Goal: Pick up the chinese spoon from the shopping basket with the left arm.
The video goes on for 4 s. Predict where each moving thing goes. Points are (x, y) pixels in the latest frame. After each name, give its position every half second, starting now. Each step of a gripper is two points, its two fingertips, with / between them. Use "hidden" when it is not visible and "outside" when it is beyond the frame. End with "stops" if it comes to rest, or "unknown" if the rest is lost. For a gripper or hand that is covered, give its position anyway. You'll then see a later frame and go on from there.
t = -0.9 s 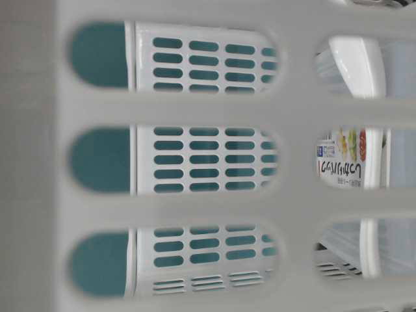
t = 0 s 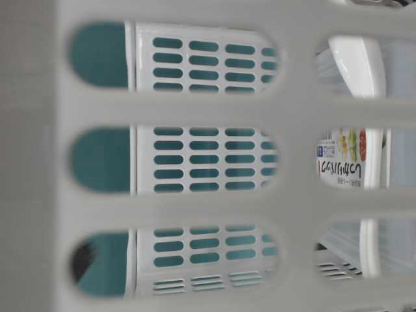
white chinese spoon: (363, 123) (363, 123) (363, 123) (318, 126) (209, 132) (100, 137) hidden hidden hidden
black robot gripper: (91, 242)/(96, 252) (193, 180)/(196, 193) (306, 141)/(309, 160) (382, 136)/(386, 160) outside outside outside outside outside

